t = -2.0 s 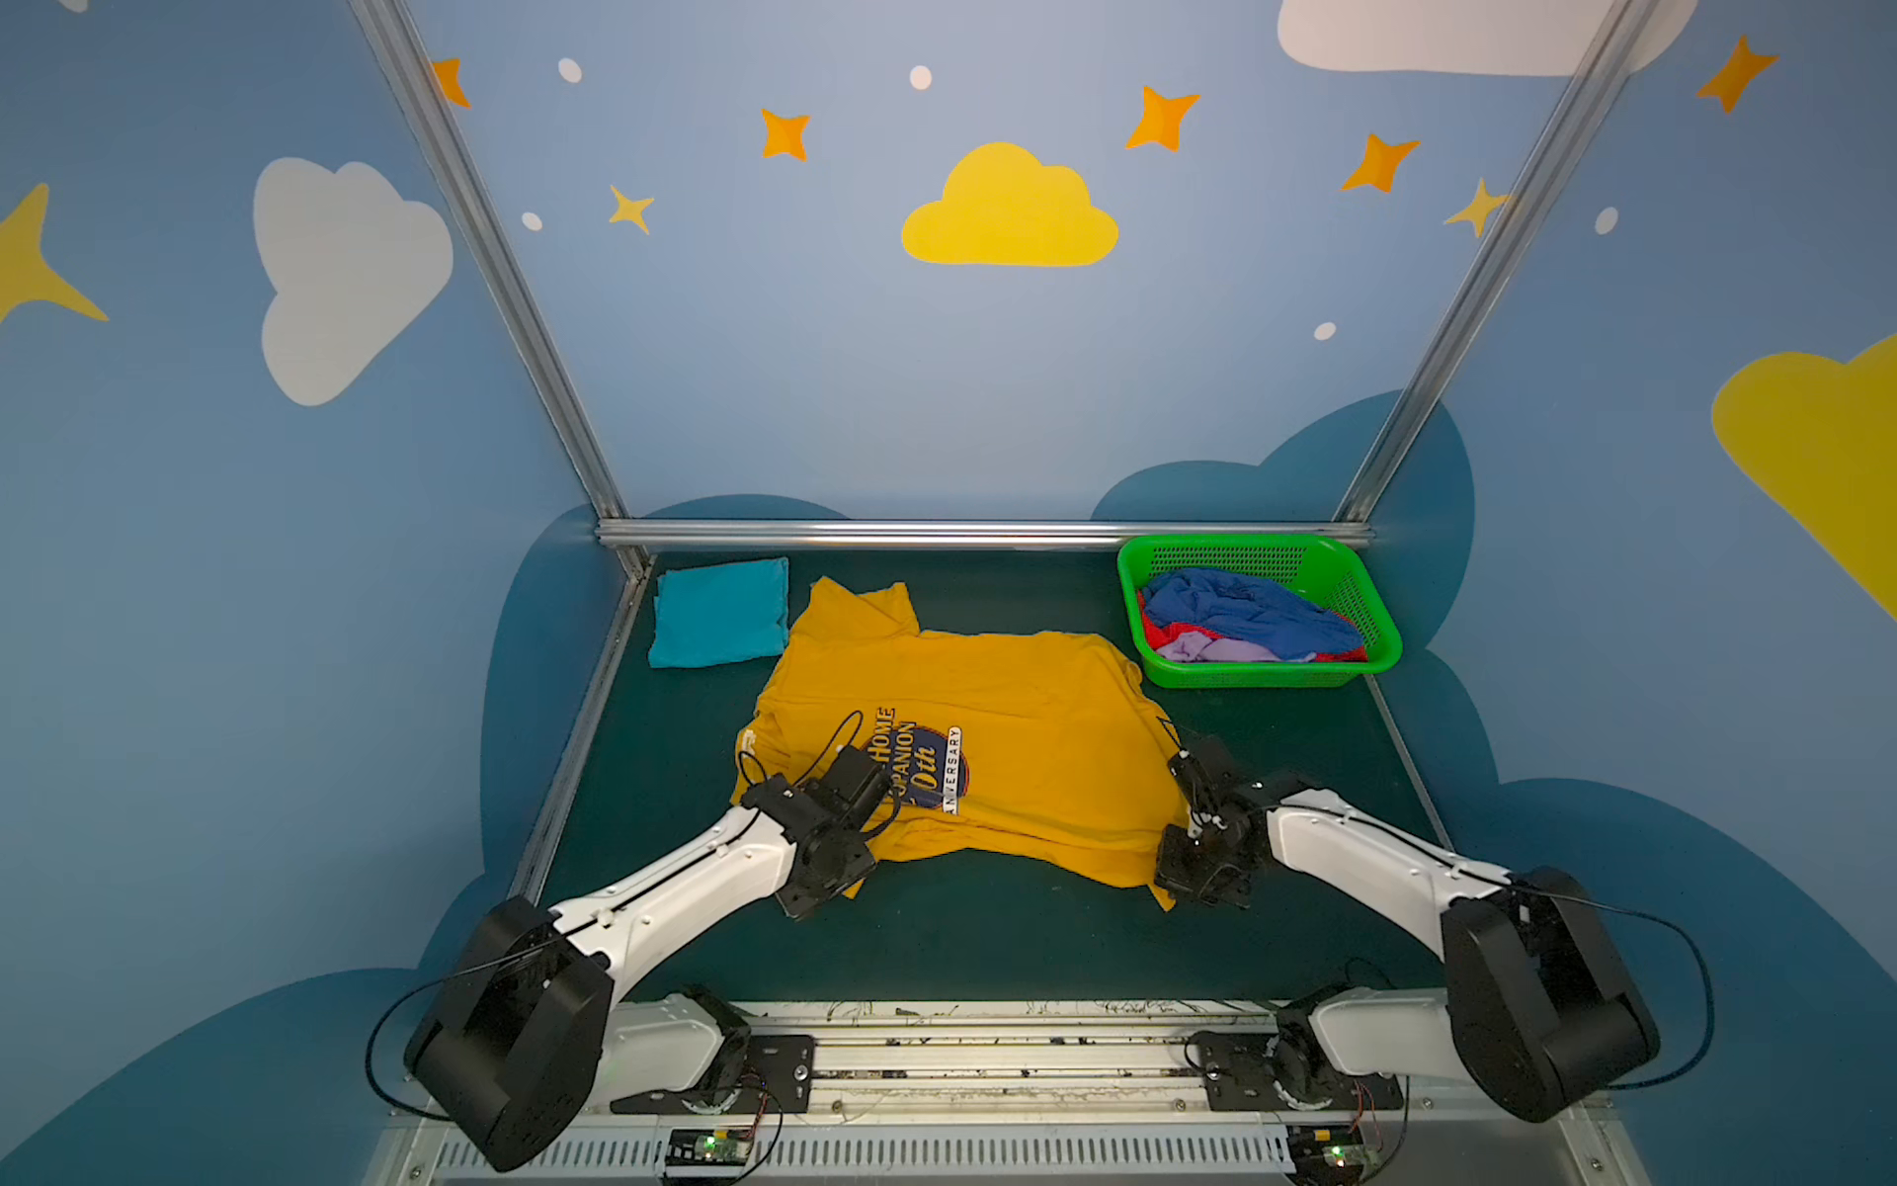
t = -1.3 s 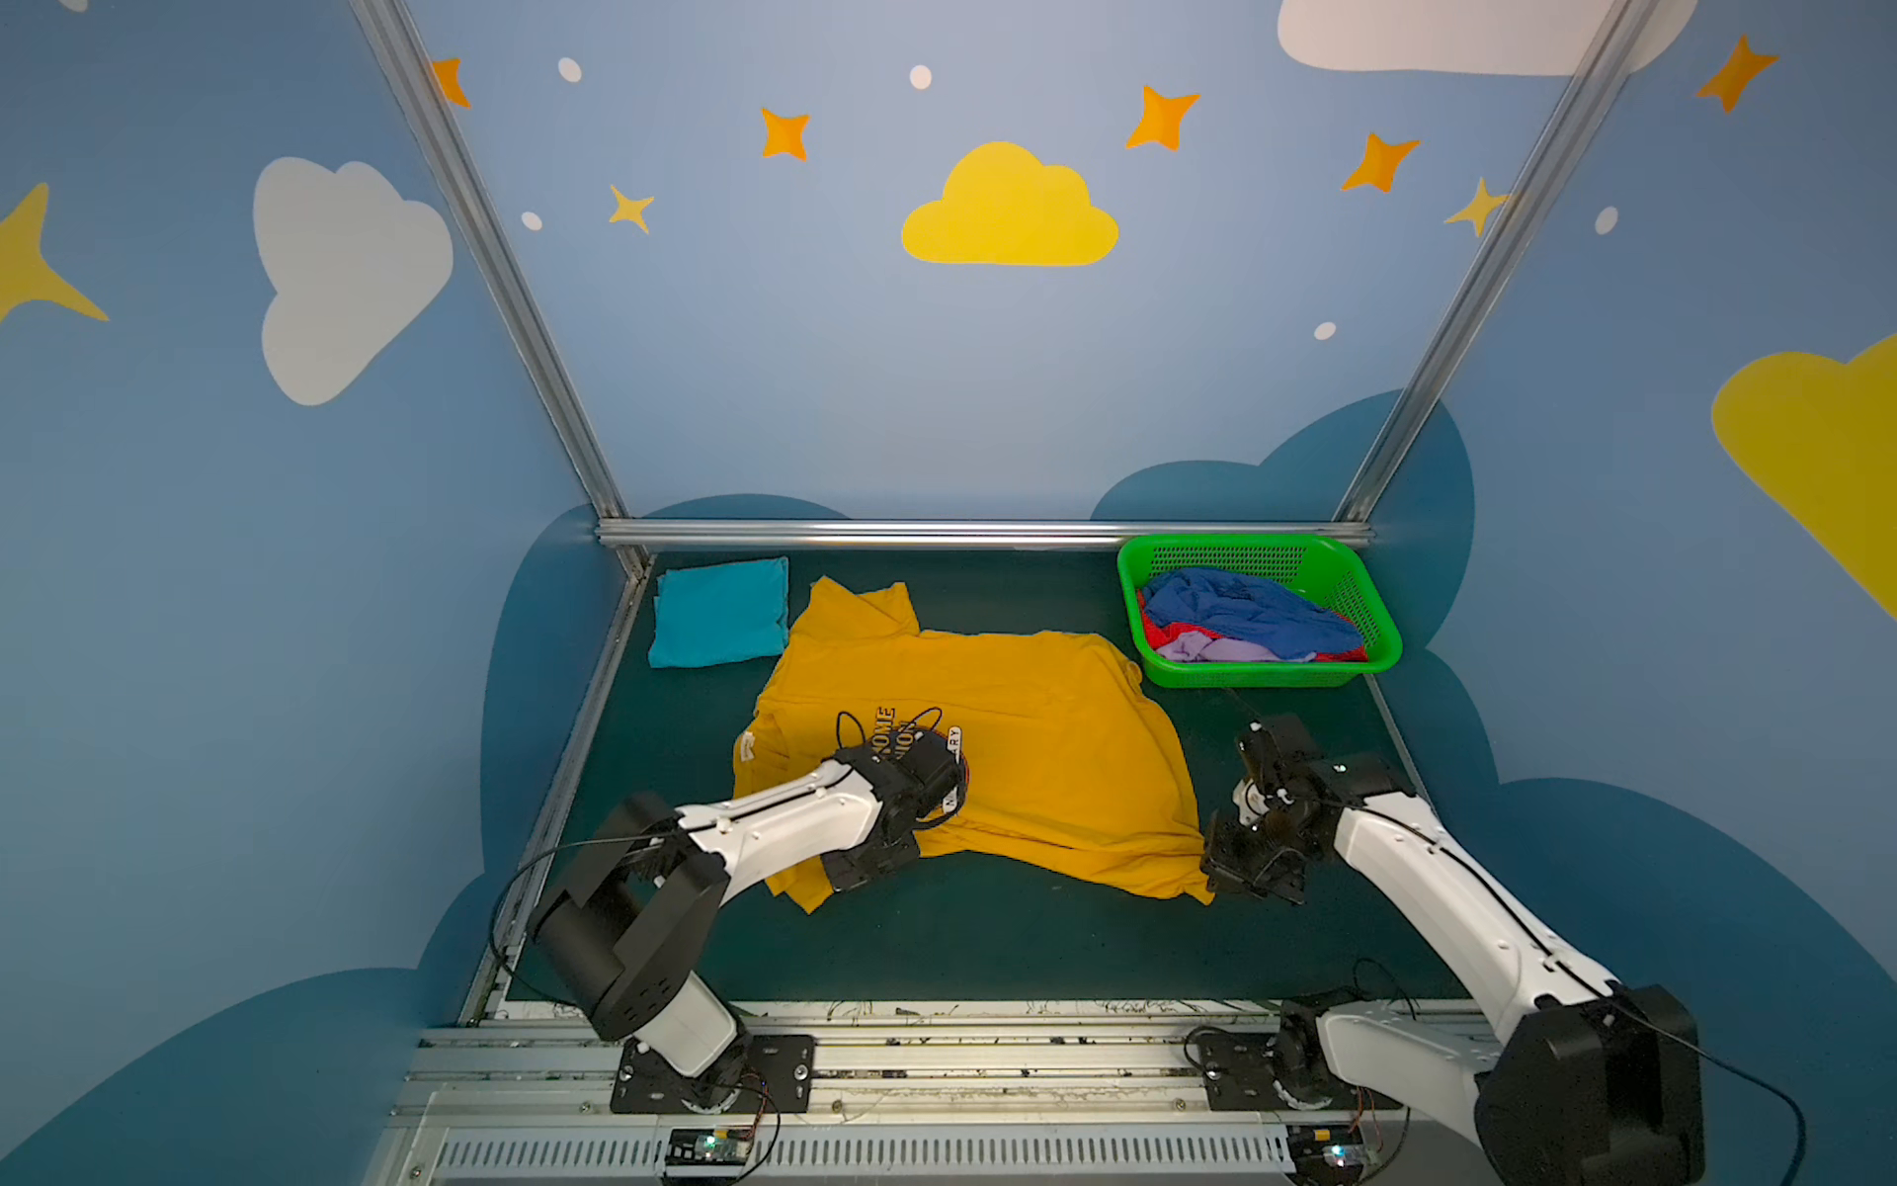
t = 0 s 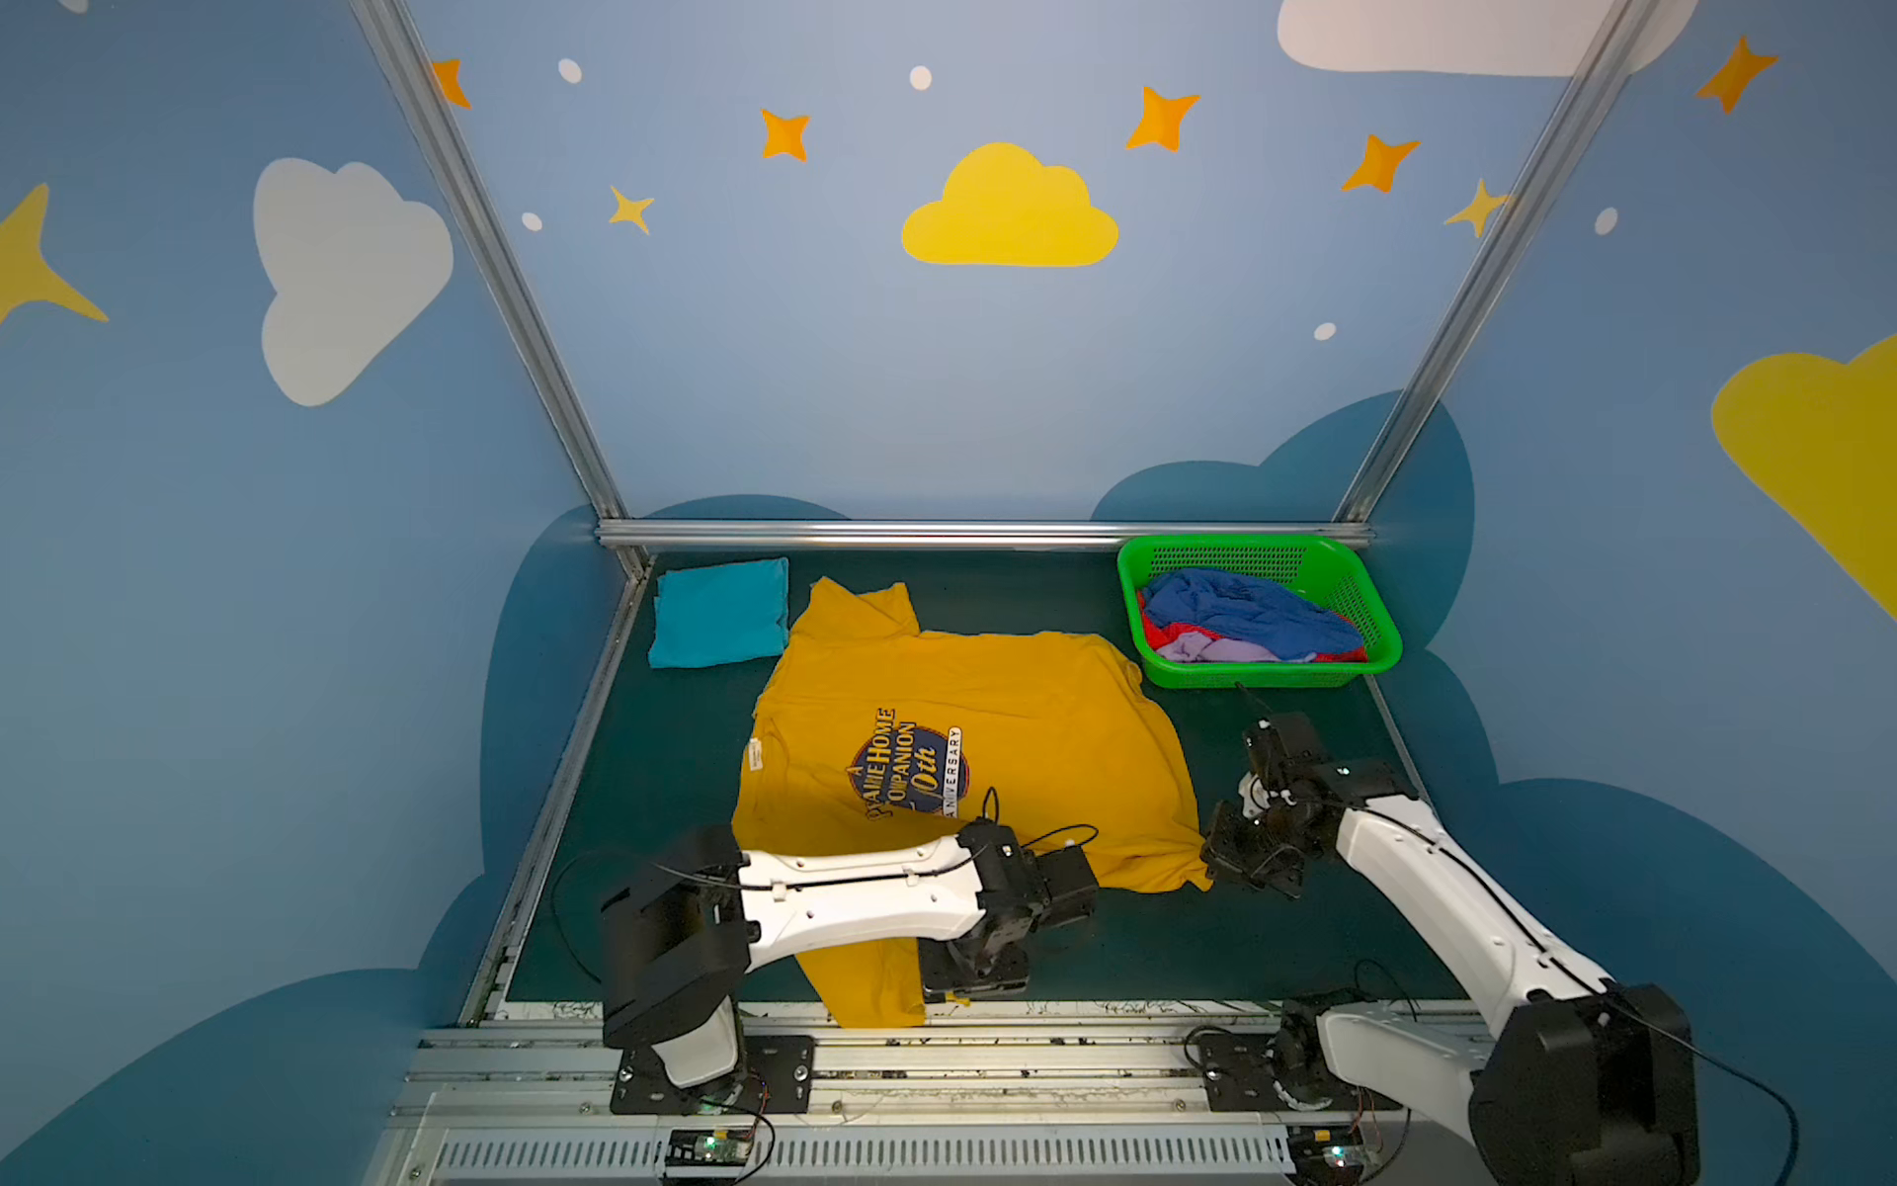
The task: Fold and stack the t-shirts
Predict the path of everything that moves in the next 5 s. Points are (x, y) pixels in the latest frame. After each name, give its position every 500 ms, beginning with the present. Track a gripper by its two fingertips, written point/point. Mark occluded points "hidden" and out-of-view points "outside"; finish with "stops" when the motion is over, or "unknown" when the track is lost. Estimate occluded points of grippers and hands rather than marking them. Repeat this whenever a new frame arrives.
yellow printed t-shirt: (948, 771) (957, 777) (966, 783) (966, 784) (966, 785) (965, 789) (961, 801) stops
robot's left gripper: (941, 987)/(990, 985) (815, 877)/(876, 847) (771, 903)/(832, 877) (798, 894)/(807, 889) (729, 914)/(764, 893) (780, 909)/(791, 901) (731, 898)/(736, 894) (725, 846)/(765, 810) (778, 727)/(824, 701) (778, 740)/(824, 716) (765, 747)/(813, 723)
robot's right gripper: (1210, 872)/(1210, 872) (1258, 866)/(1258, 866) (1243, 864)/(1276, 896) (1237, 805)/(1279, 832) (1223, 811)/(1266, 833) (1216, 808)/(1260, 830) (1200, 813)/(1245, 833) (1169, 779)/(1201, 787) (1122, 696)/(1131, 696) (1137, 664)/(1149, 665) (1119, 666)/(1150, 667)

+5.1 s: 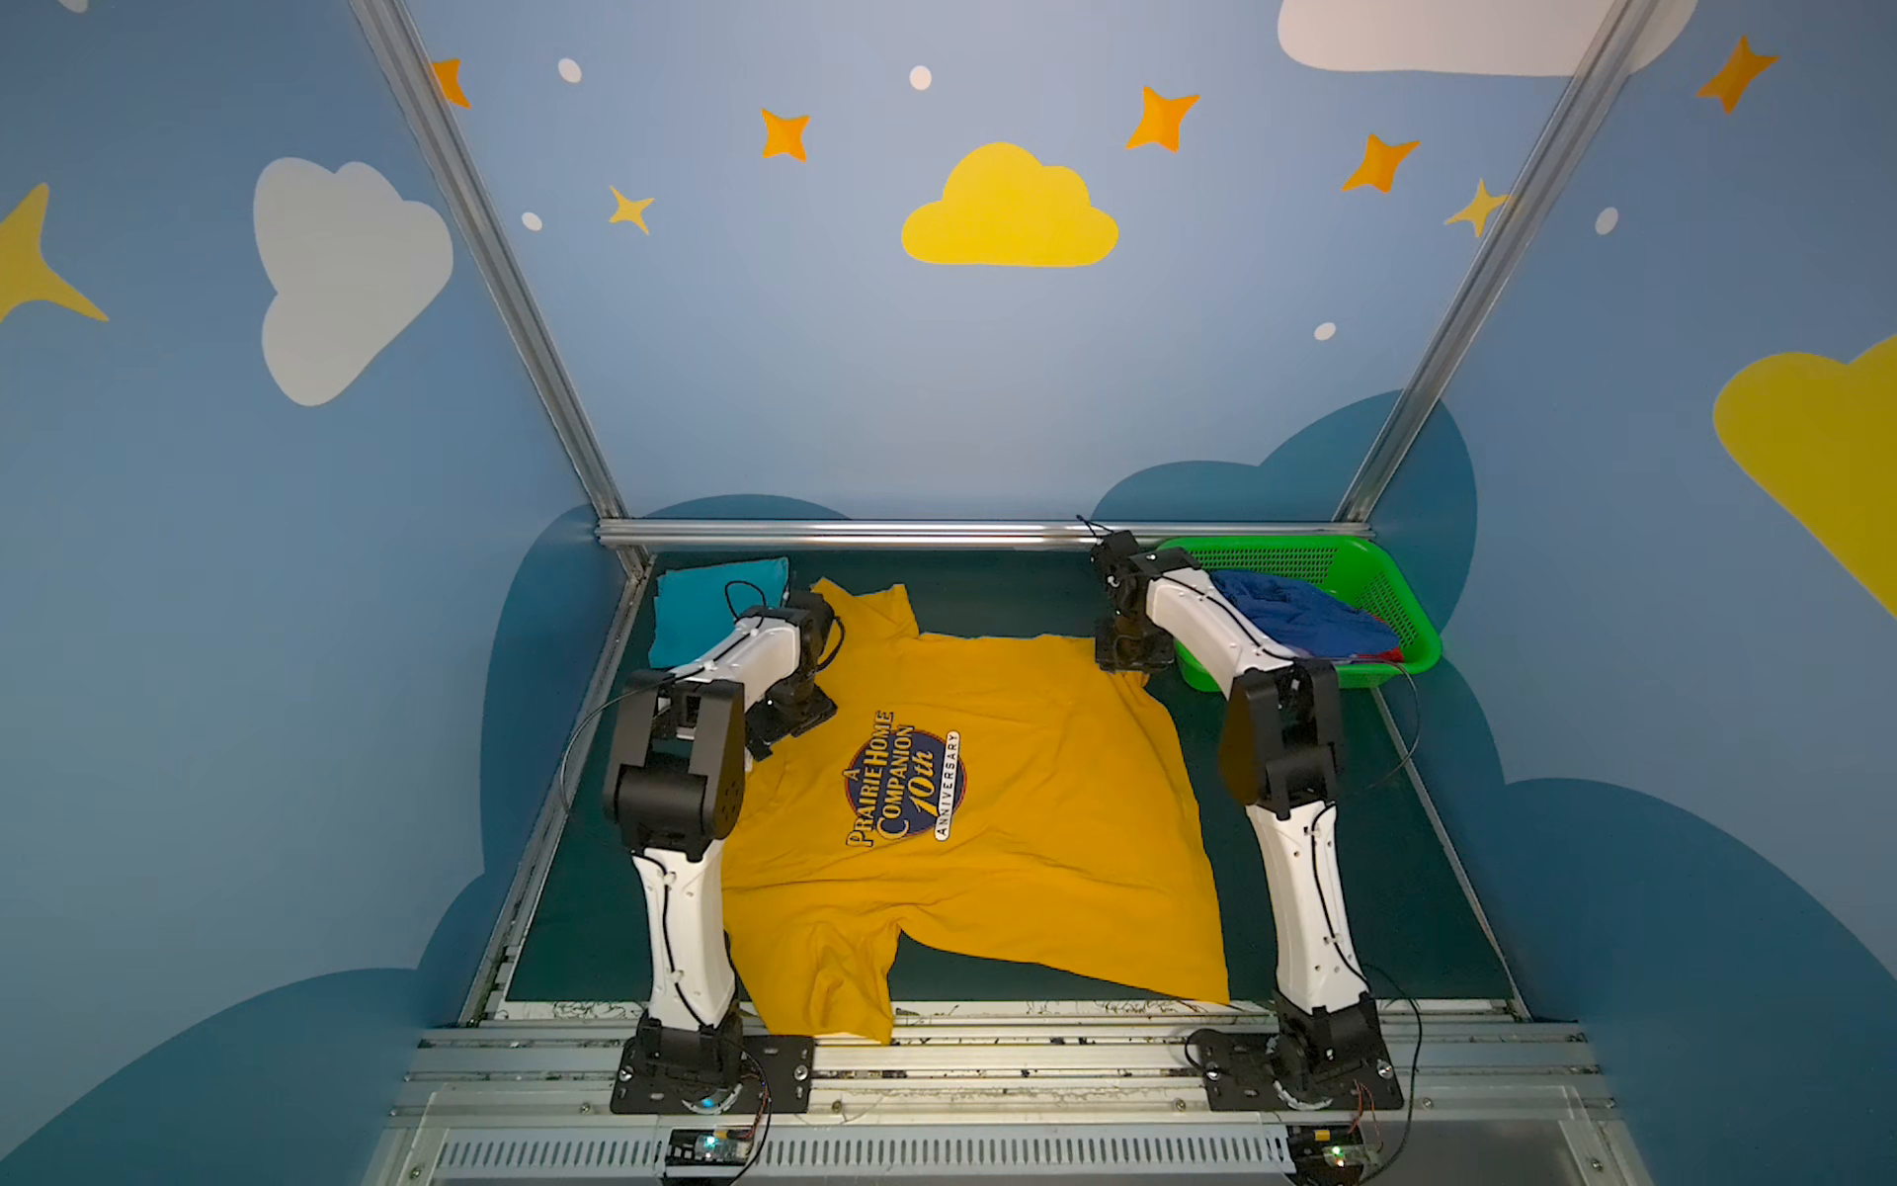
robot's left gripper: (756, 755)/(804, 730) (744, 761)/(745, 760) (726, 778)/(750, 760) (729, 775)/(758, 756) (756, 760)/(805, 730) (777, 680)/(828, 649) (831, 658)/(852, 650) (849, 610)/(885, 597) (862, 611)/(885, 606) (873, 616)/(878, 615) (880, 593)/(886, 592)
robot's right gripper: (1117, 667)/(1145, 668) (1141, 649)/(1142, 649) (1086, 652)/(1120, 649) (1117, 655)/(1117, 655) (1134, 630)/(1134, 630) (1118, 622)/(1155, 619) (1008, 622)/(1015, 622) (975, 667)/(980, 668) (1011, 655)/(1015, 656) (1025, 670)/(1029, 671) (1028, 673)/(1033, 674)

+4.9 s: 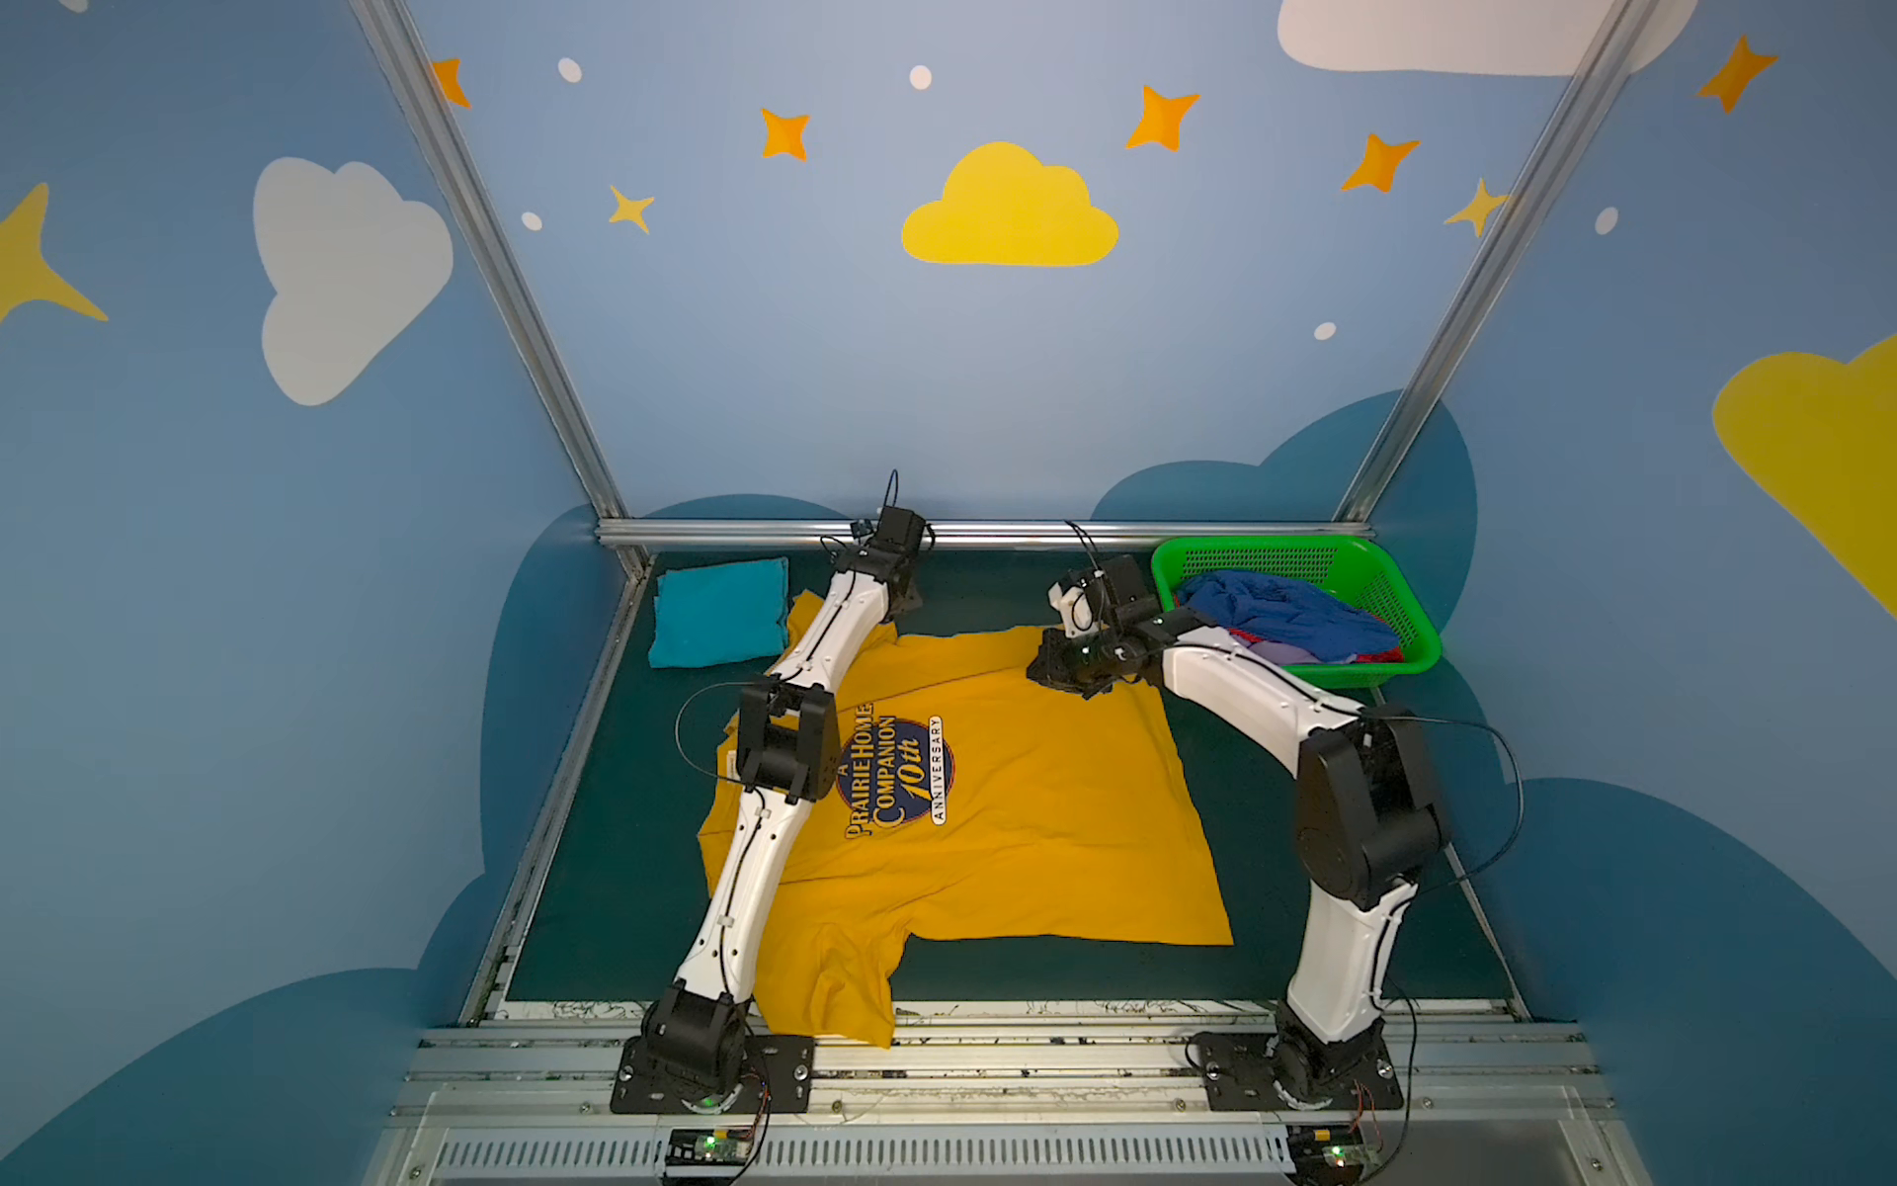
robot's left gripper: (878, 600)/(883, 599) (881, 564)/(932, 558) (846, 583)/(885, 571) (880, 600)/(887, 597) (912, 589)/(912, 589) (867, 571)/(913, 552) (792, 705)/(824, 693) (773, 891)/(790, 880) (837, 1032)/(860, 1025) (844, 1032)/(862, 1027) (836, 922)/(836, 922)
robot's right gripper: (1028, 671)/(1032, 672) (1032, 686)/(1036, 686) (1035, 684)/(1039, 685) (1034, 684)/(1038, 685) (1034, 684)/(1038, 685) (1050, 696)/(1057, 698) (1156, 839)/(1195, 850) (1181, 926)/(1235, 947) (1189, 890)/(1246, 922) stops

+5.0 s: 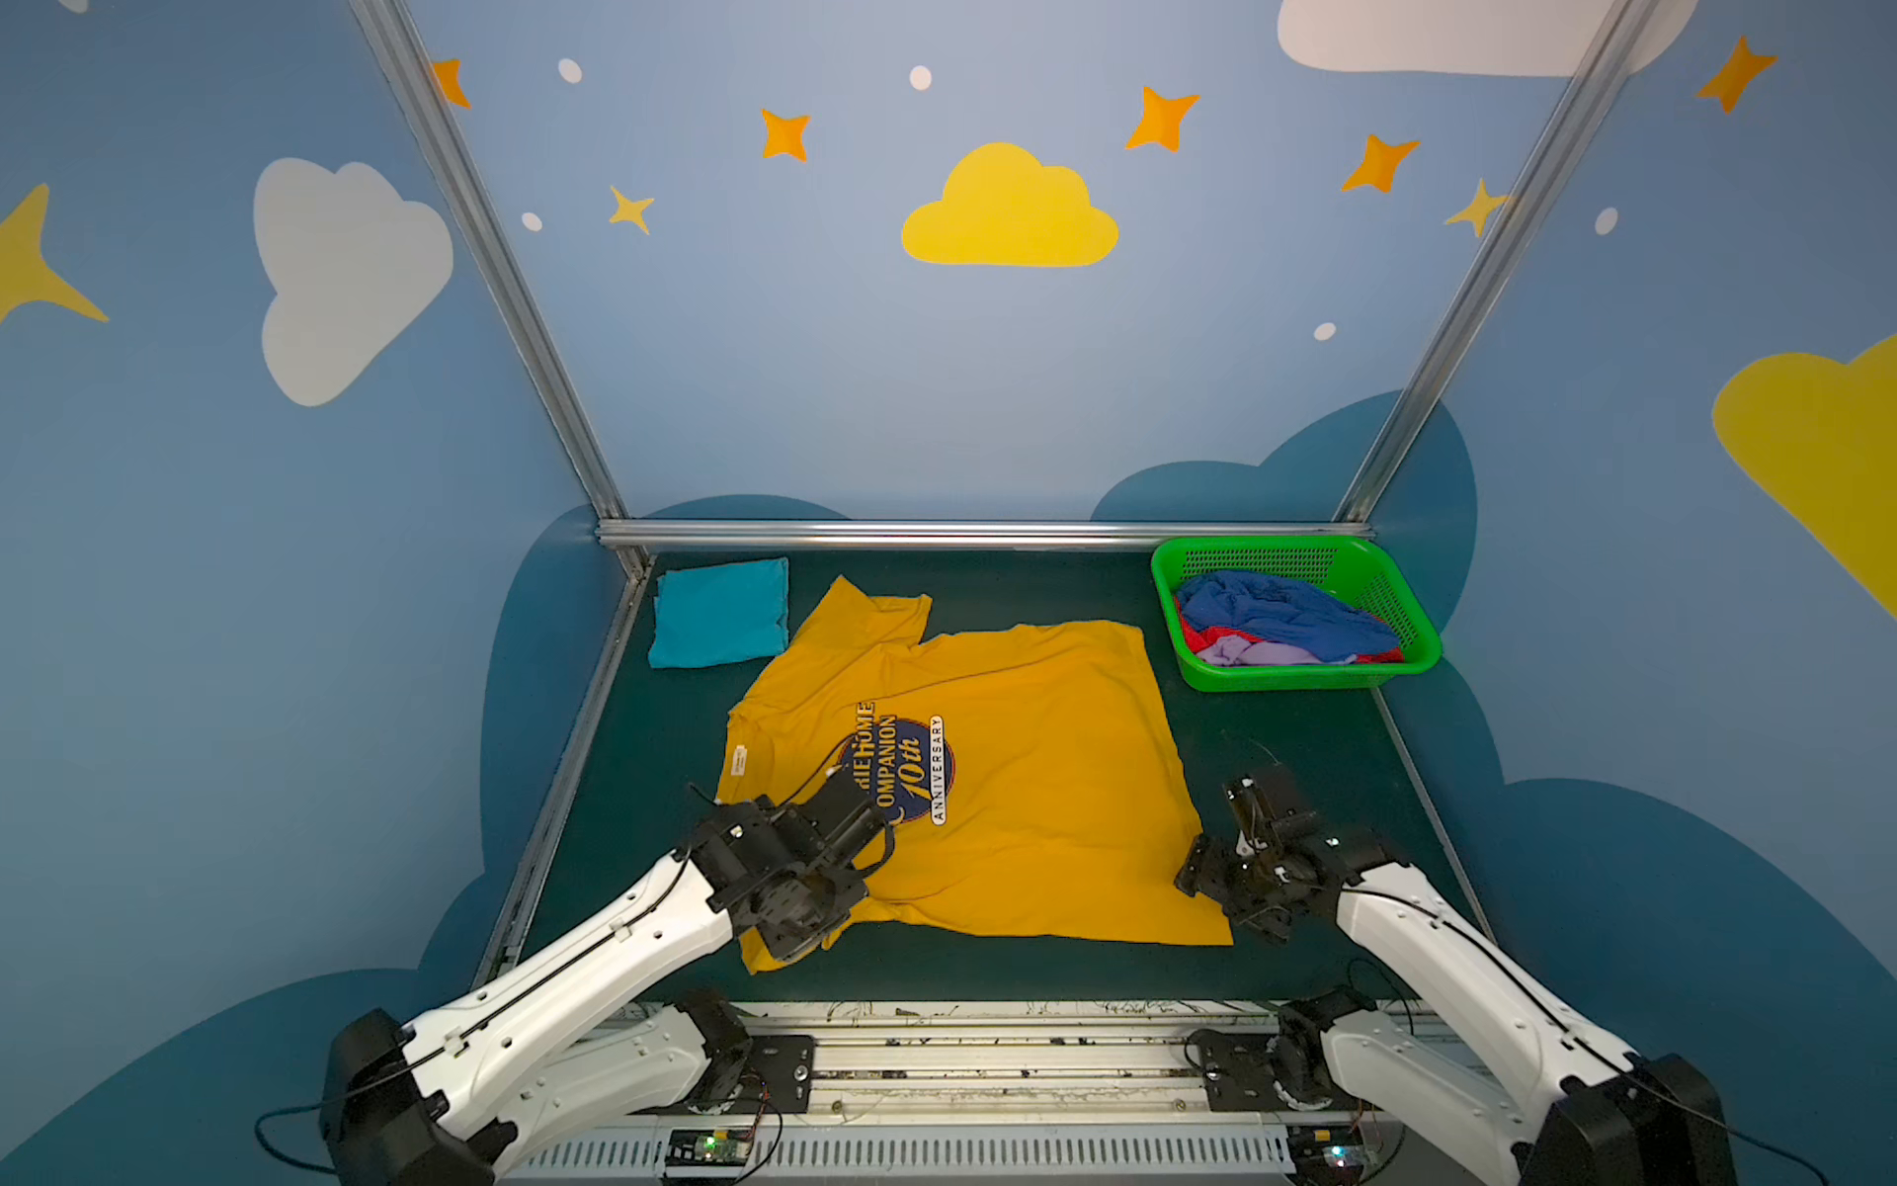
yellow printed t-shirt: (952, 786) (952, 776) (948, 768) (945, 744) stops
robot's left gripper: (833, 913)/(834, 913) (816, 873)/(817, 873) (812, 835)/(812, 835) (831, 804)/(832, 804) (835, 743)/(835, 743) (831, 722)/(831, 722) (798, 708)/(846, 709) (694, 859)/(757, 843) (698, 904)/(757, 867) (723, 872)/(728, 868) (711, 850)/(712, 849)
robot's right gripper: (1181, 879)/(1237, 912) (1182, 913)/(1235, 943) (1187, 924)/(1187, 924) (1193, 816)/(1193, 816) (1186, 781)/(1186, 781) (1176, 760)/(1176, 760) (1148, 745)/(1174, 760) (1167, 787)/(1211, 804) (1154, 824)/(1205, 842) (1182, 824)/(1182, 824) (1213, 836)/(1213, 836)

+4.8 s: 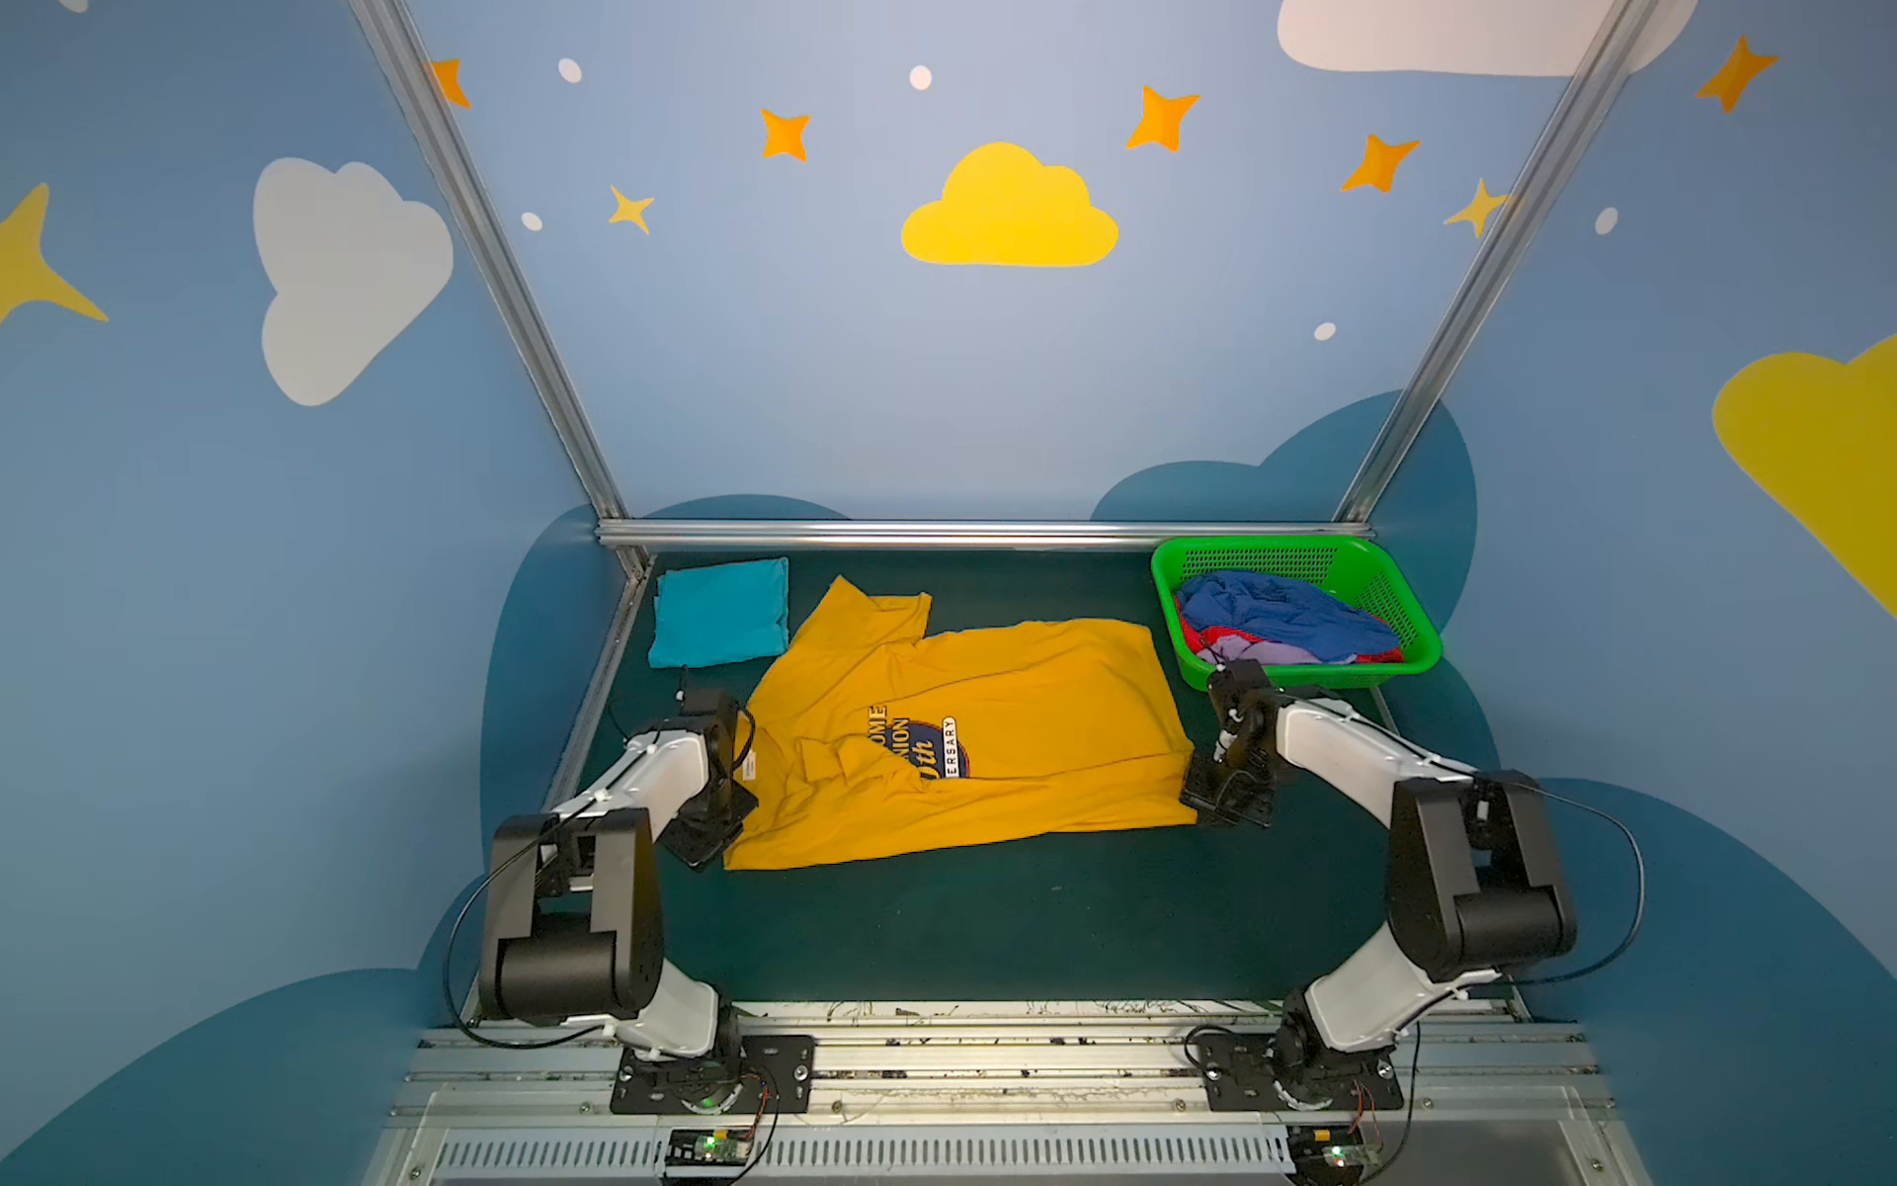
robot's left gripper: (715, 850)/(715, 850) (702, 884)/(747, 844) (746, 861)/(748, 860) (691, 860)/(692, 859) (697, 876)/(700, 872) (714, 811)/(735, 793) (726, 818)/(760, 786) (769, 791)/(798, 764) (791, 755)/(791, 755) (778, 754)/(809, 731) (801, 772)/(802, 771)
robot's right gripper: (1202, 821)/(1202, 821) (1210, 847)/(1210, 847) (1207, 846)/(1207, 846) (1216, 838)/(1216, 838) (1206, 900)/(1216, 906) (1205, 819)/(1206, 819) (956, 802)/(971, 795) (992, 794)/(1003, 791) (1017, 812)/(1028, 809) (1035, 809)/(1046, 807) (1038, 812)/(1050, 810)

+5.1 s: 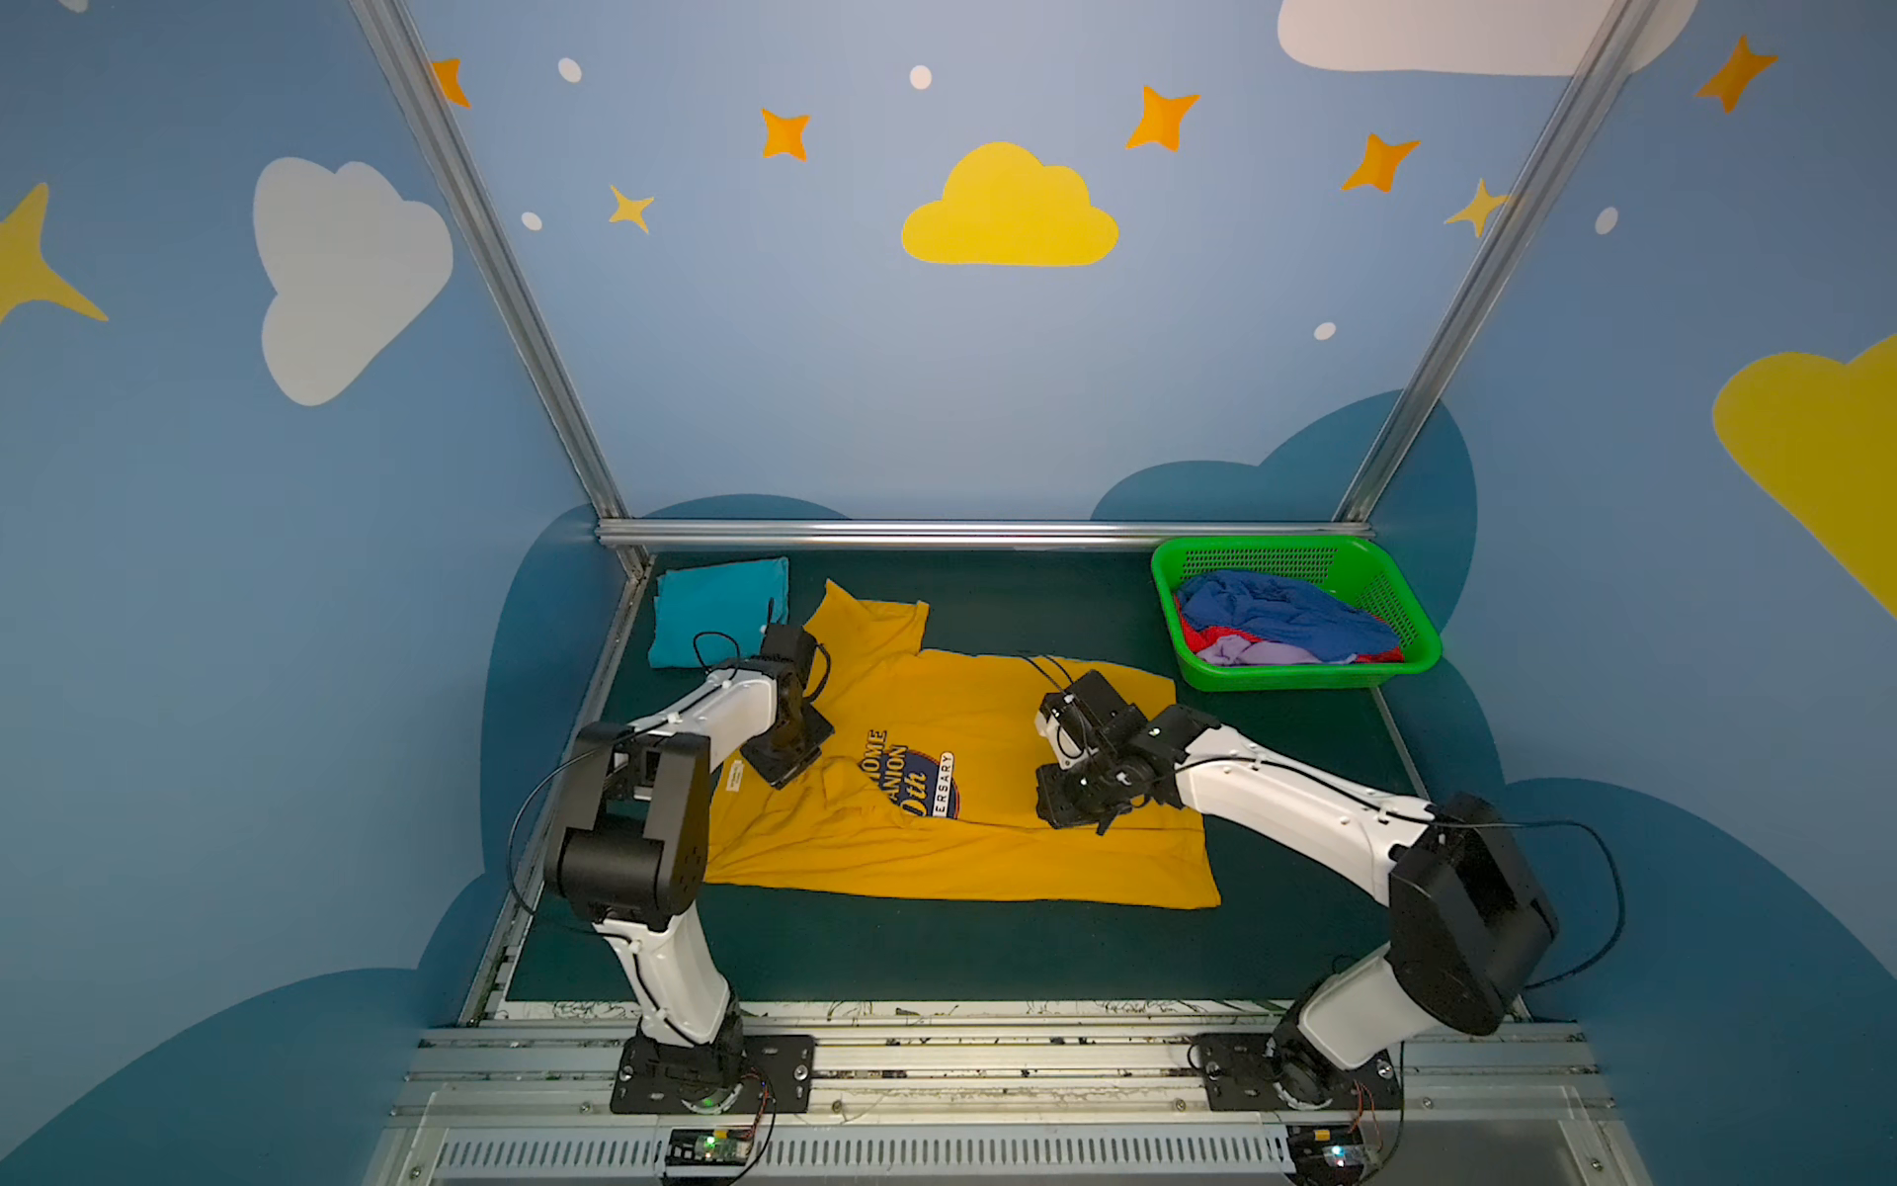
robot's left gripper: (802, 763)/(802, 763) (772, 721)/(773, 720) (730, 728)/(737, 721) (712, 848)/(737, 822) (696, 902)/(721, 871) (707, 898)/(727, 871) (708, 898)/(727, 873) (707, 896)/(727, 872) (705, 879)/(729, 854) (810, 812)/(837, 796) (951, 822)/(975, 816)
robot's right gripper: (1038, 812)/(1050, 810) (1038, 813)/(1050, 812) (962, 822)/(962, 822) (851, 789)/(873, 776) (822, 802)/(847, 774) (838, 762)/(838, 762) (855, 725)/(856, 725) (890, 716)/(893, 715) (921, 710)/(945, 704) (1149, 839)/(1149, 839) (1190, 883)/(1190, 883)

